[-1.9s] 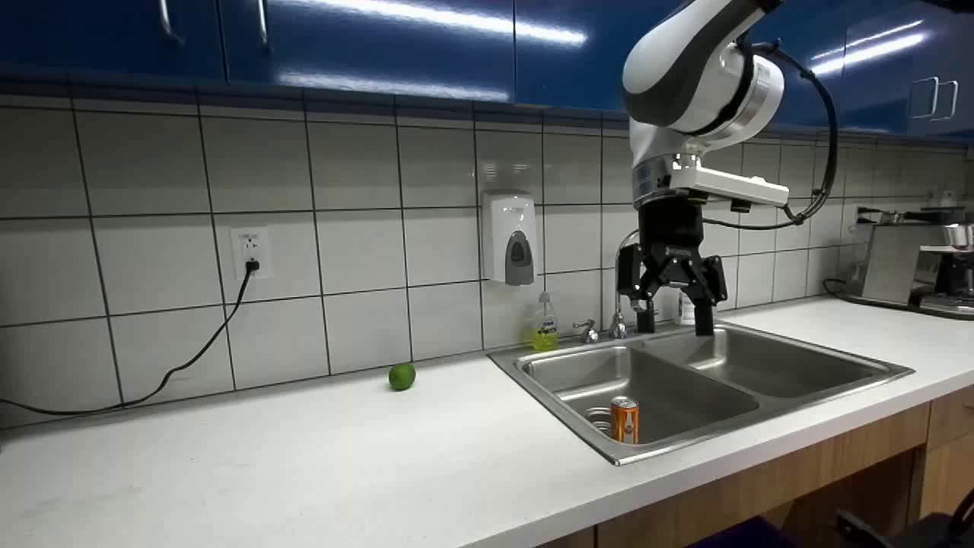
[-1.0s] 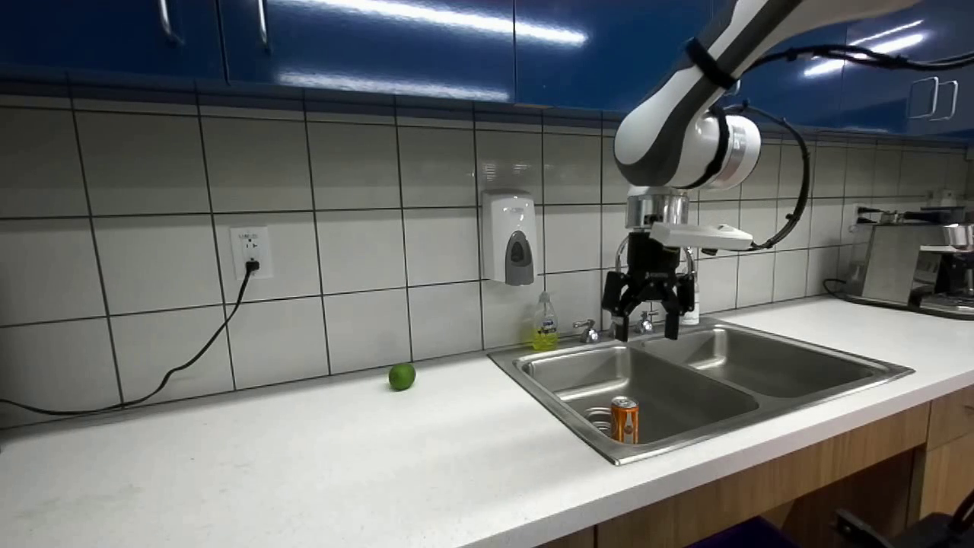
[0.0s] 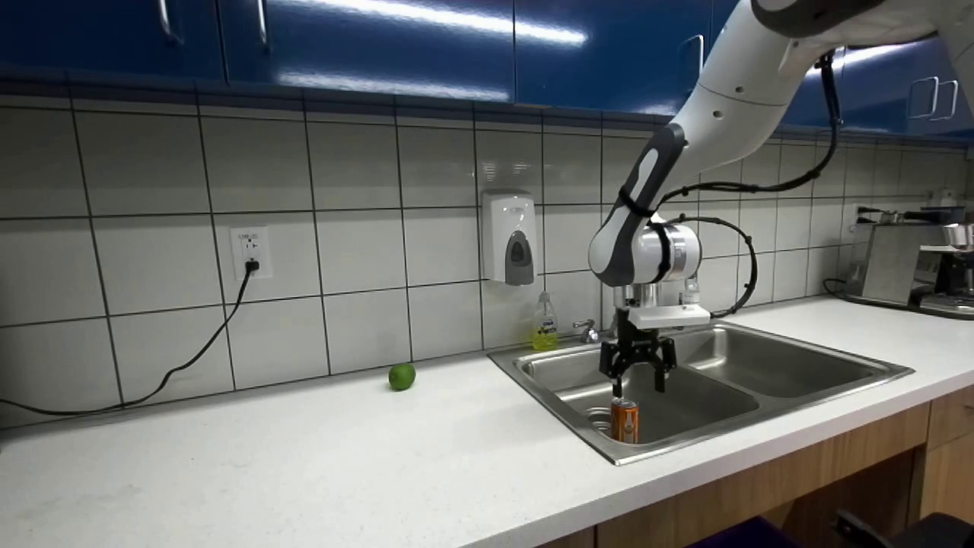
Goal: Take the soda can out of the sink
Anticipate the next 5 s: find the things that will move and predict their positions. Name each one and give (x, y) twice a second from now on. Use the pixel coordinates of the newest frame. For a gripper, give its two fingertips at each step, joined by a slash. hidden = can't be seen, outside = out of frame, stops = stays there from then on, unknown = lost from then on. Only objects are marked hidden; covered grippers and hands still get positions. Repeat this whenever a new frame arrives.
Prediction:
orange soda can: (624, 423) (624, 423) (624, 423) (624, 423) (624, 423) (625, 423) (626, 423) (623, 413) (617, 392) (607, 370) (583, 370)
gripper: (657, 390)/(620, 396) (657, 402)/(622, 408) (652, 407)/(618, 413) (644, 411)/(611, 418) (639, 413)/(606, 419) (639, 417)/(612, 422) (638, 419)/(616, 424) (635, 408)/(613, 412) (630, 384)/(607, 388) (624, 359)/(601, 363) (597, 358)/(574, 363)

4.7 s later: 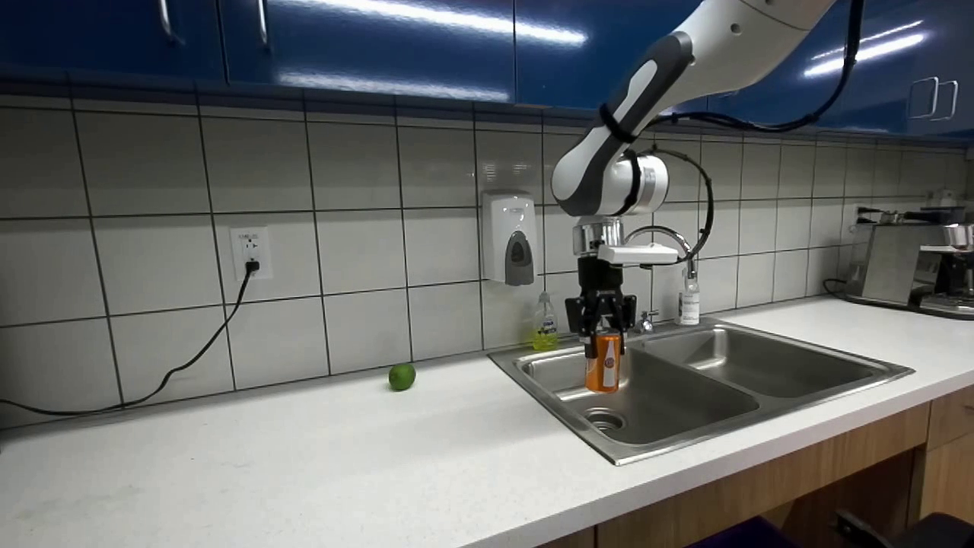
orange soda can: (603, 361) (566, 379) (530, 397) (500, 414) (496, 425) stops
gripper: (617, 354)/(593, 358) (575, 367)/(553, 374) (533, 389)/(511, 400) (512, 402)/(491, 413) (508, 415)/(488, 427) (513, 406)/(480, 424) (513, 381)/(478, 397) (534, 353)/(495, 364) (627, 342)/(583, 349) (693, 339)/(646, 343) (694, 340)/(646, 344)

